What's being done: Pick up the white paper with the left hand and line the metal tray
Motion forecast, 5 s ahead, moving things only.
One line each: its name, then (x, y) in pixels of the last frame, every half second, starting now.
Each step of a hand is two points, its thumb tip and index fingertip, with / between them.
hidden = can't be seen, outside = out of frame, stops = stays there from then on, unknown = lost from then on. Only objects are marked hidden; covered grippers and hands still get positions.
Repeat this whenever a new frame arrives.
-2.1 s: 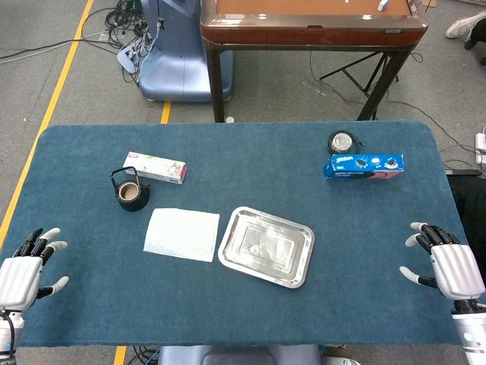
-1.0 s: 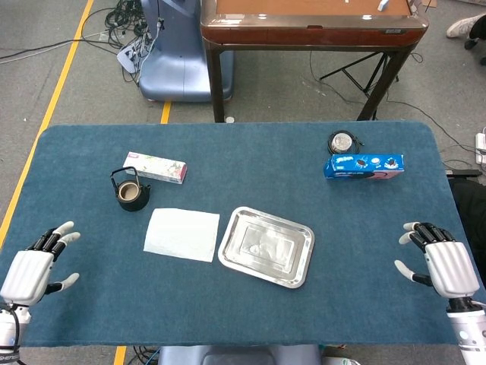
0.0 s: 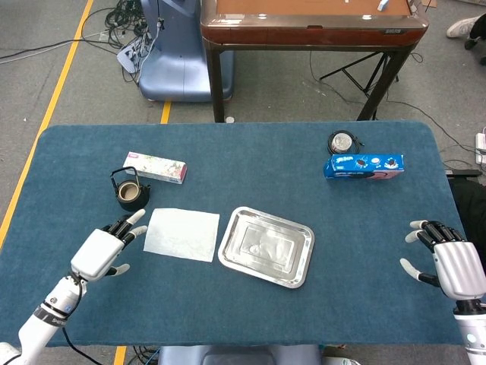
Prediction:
left robot hand: (128, 266)/(146, 228) (140, 259)/(159, 223) (152, 260)/(172, 224) (157, 256)/(176, 224) (152, 254)/(170, 222) (149, 255)/(169, 220) (148, 255)/(168, 216) (148, 253)/(168, 213) (148, 251)/(169, 212) (149, 251)/(167, 212) (148, 251)/(166, 214)

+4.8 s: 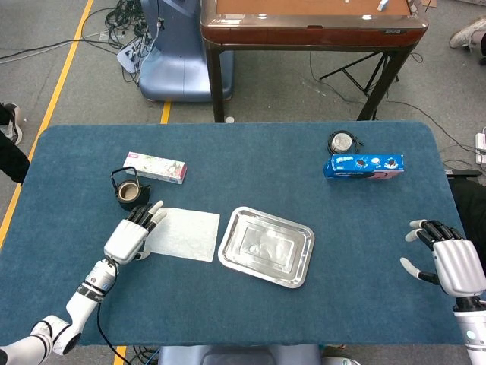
white paper sheet: (182, 234) (182, 234) (183, 234) (186, 234) (188, 233) (190, 233) (190, 232) stops
left robot hand: (149, 250)/(166, 213) (147, 252)/(166, 217) (150, 252)/(169, 216) (157, 252)/(174, 217) (160, 249)/(175, 217) (163, 248)/(176, 218) (165, 248)/(177, 221) (167, 248)/(178, 224) (167, 248)/(175, 230) (169, 247)/(174, 233) (168, 246)/(171, 237)

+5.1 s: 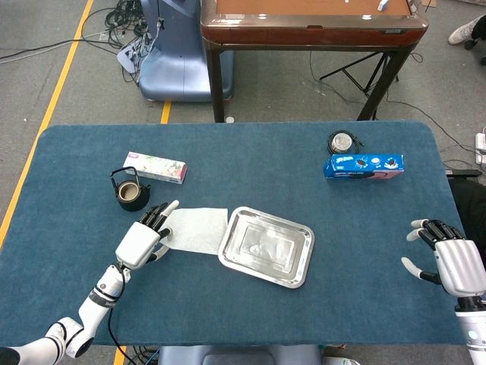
white paper sheet: (193, 230) (193, 232) (192, 234) (189, 240) (194, 252) (197, 275) (221, 279) (233, 271) (236, 261) (241, 251) (252, 248)
left robot hand: (168, 246)/(170, 238) (166, 248)/(169, 243) (164, 245)/(167, 244) (159, 240)/(164, 242) (172, 238)/(180, 240) (197, 240)/(204, 243) (219, 245)/(225, 246) (229, 240)/(236, 242) (230, 230)/(236, 233) (233, 220)/(239, 223) (244, 214)/(250, 217)

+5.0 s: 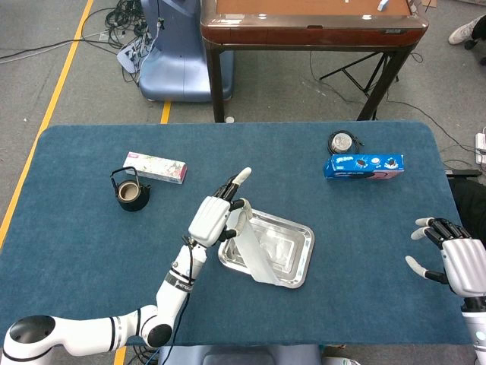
white paper sheet: (252, 248) (250, 239) (231, 234) (219, 233) (218, 241) (207, 248) (214, 257) (229, 259) (235, 256) (249, 244) (253, 241)
left robot hand: (244, 214)/(250, 217) (241, 207)/(248, 211) (219, 203)/(226, 206) (199, 207)/(206, 211) (189, 218)/(195, 222) (178, 228)/(184, 232) (182, 243)/(188, 245) (197, 247)/(203, 251) (206, 246)/(210, 250) (210, 260)/(217, 244) (208, 263)/(218, 240)
right robot hand: (407, 258)/(412, 237) (409, 257)/(414, 237) (406, 259)/(412, 238) (404, 259)/(409, 239) (403, 259)/(409, 239) (404, 259)/(408, 239) (402, 259)/(408, 239) (404, 259)/(409, 239) (411, 259)/(416, 238) (414, 259)/(419, 239) (416, 259)/(422, 239)

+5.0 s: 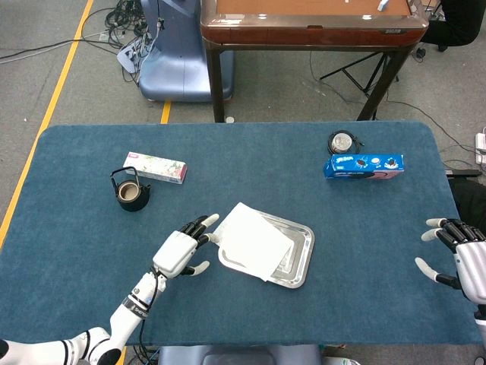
white paper sheet: (253, 241) (253, 241) (252, 241) (253, 241) (253, 241) (253, 242) (257, 245) (262, 248) (262, 248) (261, 250) (263, 254)
left robot hand: (208, 263)/(218, 240) (200, 260)/(217, 236) (216, 259)/(238, 245) (225, 260)/(243, 249) (226, 257)/(241, 246) (226, 259)/(239, 249) (233, 264)/(245, 255) (235, 263)/(247, 253) (229, 258)/(242, 248) (226, 260)/(238, 251) (230, 263)/(241, 255)
right robot hand: (416, 259)/(422, 239) (417, 259)/(422, 238) (419, 258)/(424, 237) (424, 257)/(430, 237) (428, 256)/(434, 236) stops

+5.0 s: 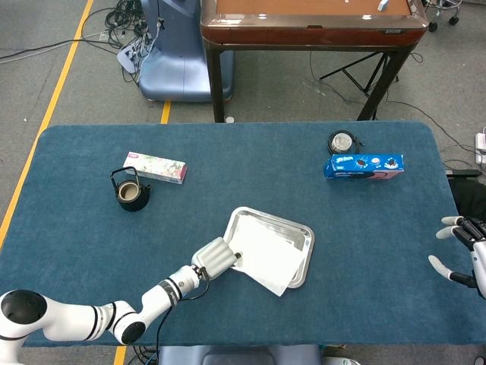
left robot hand: (230, 263)/(241, 255) (232, 260)/(243, 249) (232, 259)/(245, 249) (238, 262)/(252, 250) (240, 253)/(252, 241) (242, 246)/(253, 233) (241, 244)/(251, 233) (240, 245)/(251, 233) (236, 243)/(246, 230) stops

